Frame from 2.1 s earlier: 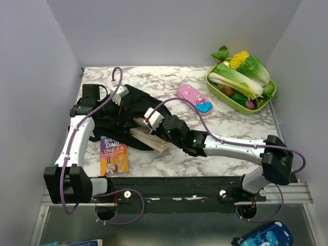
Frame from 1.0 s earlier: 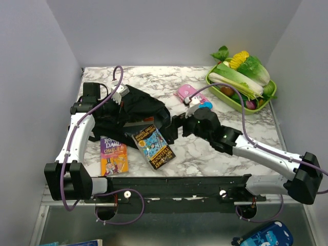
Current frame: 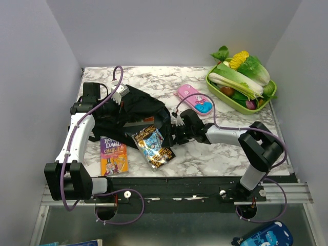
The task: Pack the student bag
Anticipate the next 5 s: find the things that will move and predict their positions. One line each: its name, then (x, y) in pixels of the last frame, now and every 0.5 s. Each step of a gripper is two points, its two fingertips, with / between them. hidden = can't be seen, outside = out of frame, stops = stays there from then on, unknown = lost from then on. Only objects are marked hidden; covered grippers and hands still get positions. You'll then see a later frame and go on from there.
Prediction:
black backpack: (126, 117) (126, 117) (125, 117) (124, 116) (122, 116) (121, 117) (122, 120) (122, 120) (125, 124) stops
black and blue Treehouse book: (153, 147) (153, 148) (151, 148) (148, 140) (146, 132) (140, 129) (147, 137) (141, 128) (144, 126) stops
robot's left gripper: (130, 116)/(130, 116) (130, 114)/(130, 114) (130, 117)/(130, 117) (130, 119)/(130, 119) (130, 118)/(130, 118) (129, 122)/(129, 122) (131, 123)/(131, 123) (131, 125)/(131, 125) (133, 128)/(133, 128) stops
robot's right gripper: (162, 146)/(172, 143) (160, 148)/(168, 145) (161, 151)/(161, 151) (162, 147)/(162, 147) (157, 132)/(157, 132) (151, 128)/(151, 128) (158, 136)/(158, 136) (152, 123)/(152, 123) (148, 116)/(159, 121) (155, 121)/(162, 123) (146, 118)/(146, 118)

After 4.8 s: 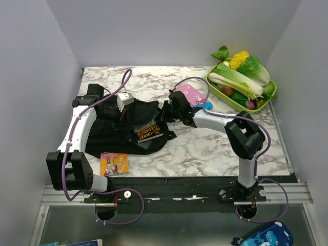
black and blue Treehouse book: (145, 125) (145, 125) (144, 125) (143, 125) (139, 127) (138, 126) (136, 125) (130, 120) (126, 114) stops
robot's left gripper: (133, 127)/(133, 127) (133, 127)/(133, 127) (133, 128)/(133, 128) (133, 128)/(133, 128) (133, 129)/(133, 129) (133, 129)/(133, 129) (133, 129)/(133, 129) (133, 129)/(133, 129) (134, 112)/(134, 112) (134, 114)/(134, 114) (134, 116)/(134, 116)
robot's right gripper: (155, 119)/(155, 119) (143, 120)/(145, 120) (157, 114)/(157, 114) (148, 116)/(148, 116) (157, 122)/(157, 122) (162, 133)/(162, 133) (151, 127)/(151, 127) (145, 121)/(148, 121) (149, 147)/(156, 141) (136, 170)/(138, 155) (127, 173)/(125, 157)

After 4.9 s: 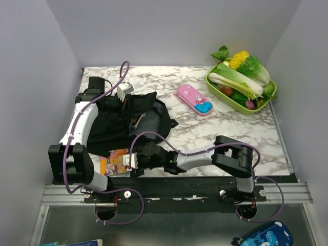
purple and orange Roald Dahl book: (114, 155) (114, 155) (114, 155) (117, 154) (136, 152) (143, 152) (144, 152) (144, 152) (148, 152) (171, 145) (194, 138)
robot's right gripper: (128, 170)/(126, 155) (121, 175)/(117, 160) (123, 173)/(120, 163) (125, 166)/(125, 166) (157, 157)/(157, 157) (186, 150)/(186, 150) (166, 142)/(176, 139) (158, 149)/(165, 145) (155, 149)/(155, 149) (194, 142)/(194, 142) (201, 122)/(201, 122)

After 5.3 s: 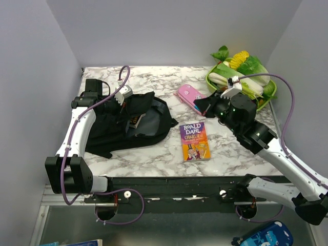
purple and orange Roald Dahl book: (195, 142) (195, 142) (195, 142) (185, 138) (182, 136) (175, 121) (169, 121) (172, 127) (169, 133) (155, 124) (137, 120)
robot's left gripper: (130, 117)/(130, 117) (130, 118)/(130, 118) (133, 120)/(133, 120) (135, 123)/(135, 123) (135, 123)/(135, 123) (135, 121)/(135, 121) (134, 120)/(134, 120) (134, 120)/(134, 120) (134, 120)/(134, 120) (135, 125)/(135, 125) (136, 129)/(136, 129)
robot's right gripper: (194, 101)/(194, 101) (192, 127)/(207, 130) (195, 135)/(211, 139) (196, 135)/(196, 136) (195, 134)/(195, 134) (189, 117)/(189, 117) (178, 118)/(178, 118) (184, 124)/(184, 124) (181, 128)/(181, 128) (163, 115)/(163, 115) (142, 111)/(142, 111)

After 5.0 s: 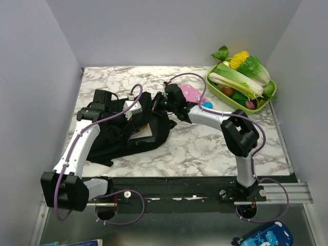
purple and orange Roald Dahl book: (137, 120) (129, 126) (129, 126) (128, 127) hidden (129, 127) stops
pink pencil case: (195, 99) (195, 99) (195, 99) (195, 99) (195, 99) (195, 99) (195, 99) (195, 99) (195, 99) (192, 102) (185, 109)
robot's left gripper: (136, 129)/(136, 129) (136, 133)/(136, 133) (136, 133)/(136, 133) (134, 122)/(143, 135) (139, 120)/(149, 133) (137, 124)/(137, 124) (137, 123)/(137, 123) (138, 122)/(138, 122) stops
robot's right gripper: (143, 110)/(143, 110) (136, 122)/(143, 124) (146, 126)/(146, 126) (142, 117)/(142, 117) (139, 116)/(139, 116) (141, 114)/(150, 114) (183, 90)/(198, 88) (192, 87)/(207, 86) (188, 94)/(202, 93) (189, 98)/(202, 98) (183, 115)/(195, 118)

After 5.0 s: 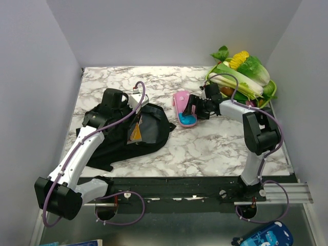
purple and orange Roald Dahl book: (129, 127) (129, 127) (129, 127) (129, 127) (129, 128) (129, 130) (128, 132) (129, 132) (129, 132) (131, 130) (136, 133)
pink pencil case: (185, 109) (179, 107) (177, 109) (161, 111) (155, 125) (151, 127) (150, 130) (151, 129) (150, 128) (148, 126) (158, 131)
robot's left gripper: (138, 119)/(138, 119) (138, 119)/(138, 119) (138, 119)/(138, 119) (138, 119)/(138, 119) (138, 119)/(138, 119) (141, 123)/(141, 123) (141, 125)/(141, 125) (140, 126)/(140, 126) (140, 125)/(140, 125) (140, 126)/(140, 126) (141, 123)/(141, 123)
robot's right gripper: (183, 115)/(195, 118) (184, 110)/(189, 112) (186, 112)/(186, 112) (171, 115)/(171, 115) (169, 126)/(169, 126) (156, 123)/(156, 123) (153, 131)/(165, 129) (171, 123)/(181, 123) (163, 133)/(166, 134) (163, 123)/(163, 123) (174, 136)/(174, 136)

